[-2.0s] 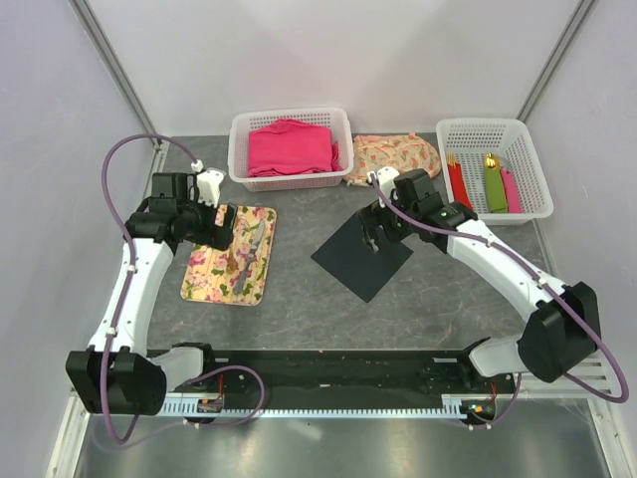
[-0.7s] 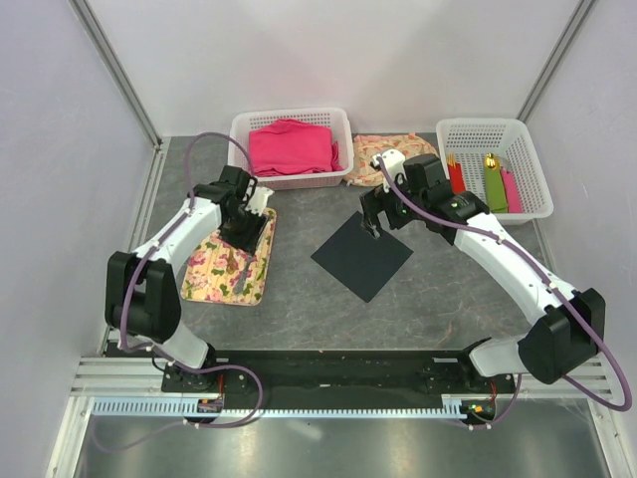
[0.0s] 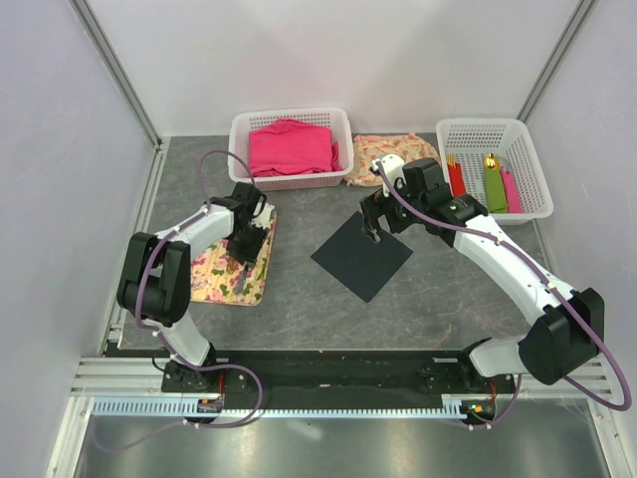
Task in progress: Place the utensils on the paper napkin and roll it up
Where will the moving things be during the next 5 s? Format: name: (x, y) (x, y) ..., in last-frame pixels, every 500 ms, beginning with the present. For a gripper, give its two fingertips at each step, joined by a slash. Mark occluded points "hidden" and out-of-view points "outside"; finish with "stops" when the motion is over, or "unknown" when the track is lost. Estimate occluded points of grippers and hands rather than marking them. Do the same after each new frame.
silver knife: (250, 258) (250, 257) (250, 247) (293, 226) (351, 236) (361, 238) stops
robot's left gripper: (244, 263)/(253, 266) (248, 266)/(250, 267) (250, 249)/(250, 249) (296, 239)/(296, 239) (361, 246)/(361, 246) (366, 242)/(366, 242) (364, 244)/(364, 244) (362, 246)/(366, 244) (355, 233)/(372, 231) (265, 209)/(286, 207) (223, 232)/(230, 231)
robot's right gripper: (364, 229)/(390, 212) (365, 229)/(390, 212) (364, 229)/(390, 213) (378, 218)/(408, 210) (391, 211)/(421, 208) (389, 208)/(419, 206) (388, 211)/(418, 209) (387, 212)/(417, 210) (387, 212)/(417, 210) (385, 204)/(414, 200) (381, 208)/(409, 202)

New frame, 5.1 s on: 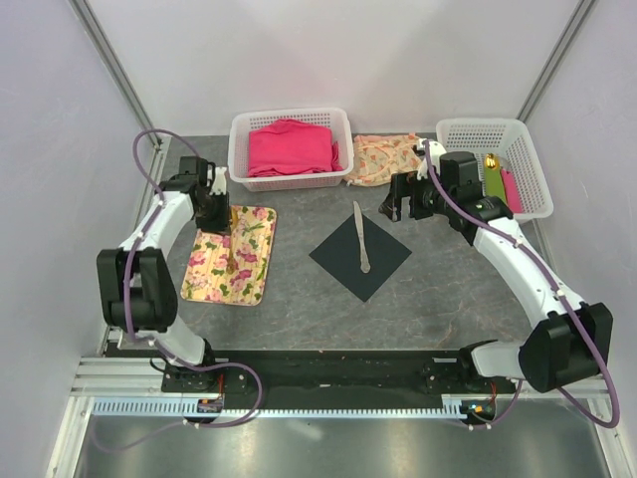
gold spoon: (231, 239) (231, 239) (231, 239) (230, 239) (231, 238) (255, 232) (295, 233) (336, 234) (355, 235) stops
robot's left gripper: (226, 233)/(230, 233) (227, 239)/(230, 239) (226, 238)/(231, 238) (229, 238)/(233, 238) (230, 238)/(230, 238) (260, 234)/(260, 234) (338, 224)/(338, 224) (357, 228)/(357, 228) (355, 228)/(355, 228) (355, 232)/(355, 232) (354, 233)/(357, 233)

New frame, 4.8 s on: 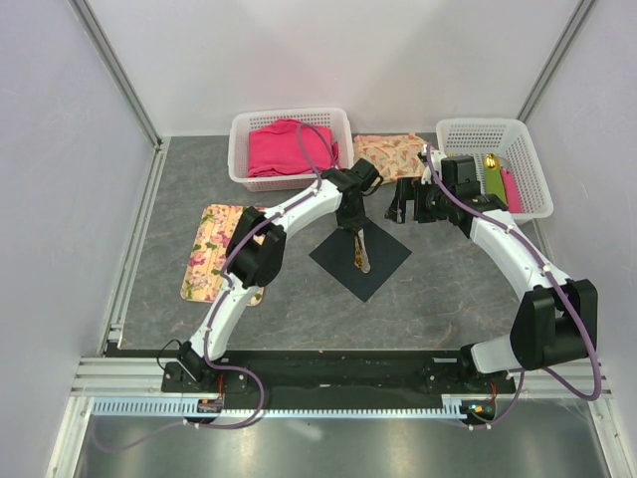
robot's left gripper: (356, 233)/(356, 233) (354, 233)/(358, 233) (338, 188)/(371, 187) (313, 190)/(338, 217) (360, 272)/(357, 307) (366, 296)/(363, 307) (368, 295)/(366, 302) (367, 299)/(367, 299) (364, 310)/(364, 310) (368, 301)/(368, 301) (367, 274)/(367, 274)
robot's right gripper: (387, 214)/(414, 212) (388, 214)/(415, 212) (393, 199)/(420, 197) (391, 186)/(416, 179) (383, 211)/(406, 208) (382, 217)/(404, 215) (387, 217)/(407, 219) (387, 217)/(408, 219) (386, 217)/(407, 219) (386, 217)/(406, 219) (387, 226)/(404, 228)

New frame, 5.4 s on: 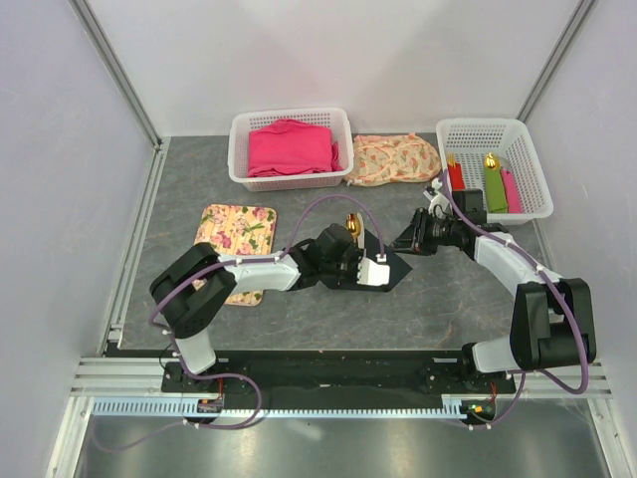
robot's left gripper: (364, 269)/(364, 269) (363, 262)/(363, 262) (363, 260)/(363, 260) (362, 259)/(362, 259) (357, 247)/(359, 263) (360, 257)/(362, 270) stops
robot's right gripper: (390, 247)/(392, 248) (385, 261)/(385, 261) (376, 270)/(376, 270) (375, 278)/(375, 278) stops

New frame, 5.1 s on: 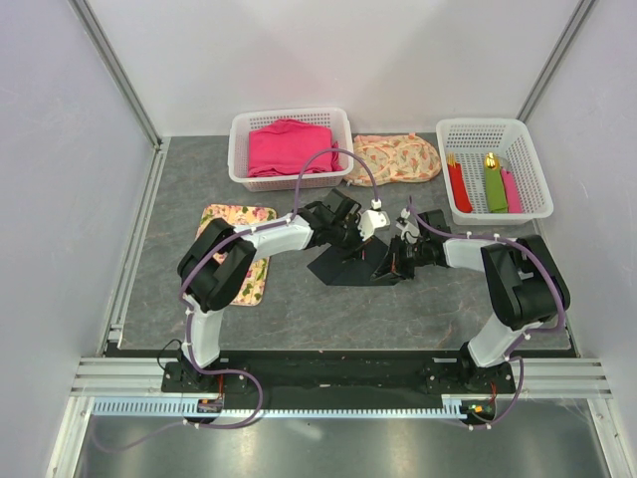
robot's left gripper: (361, 257)/(361, 257) (360, 256)/(360, 256) (348, 241)/(353, 249) (353, 274)/(353, 274) (354, 279)/(354, 279) (346, 279)/(346, 279) (333, 279)/(333, 279) stops
robot's right gripper: (372, 278)/(372, 278) (373, 281)/(373, 281) (373, 281)/(373, 281) (373, 281)/(373, 281) (373, 281)/(373, 281) (372, 281)/(372, 281) (372, 281)/(372, 281) (375, 281)/(375, 281) (384, 280)/(384, 280) (384, 258)/(384, 258) (366, 272)/(366, 272)

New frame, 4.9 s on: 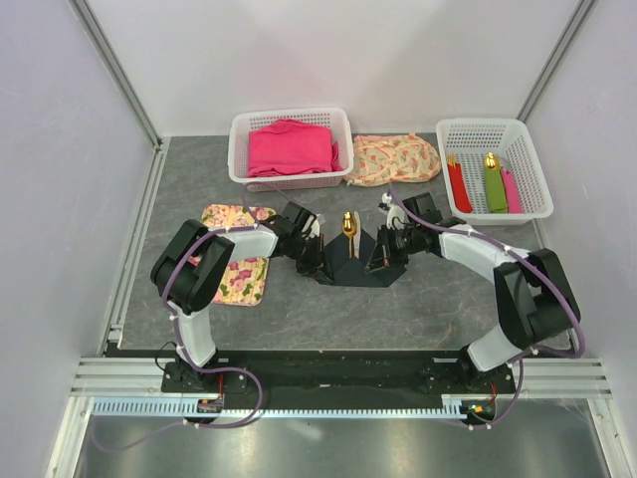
robot's right gripper: (366, 269)/(366, 269) (365, 279)/(365, 279) (367, 282)/(367, 282) (363, 282)/(363, 282) (362, 286)/(362, 286) (370, 282)/(370, 282) (382, 286)/(382, 286) (365, 279)/(365, 279) (364, 284)/(364, 284) stops

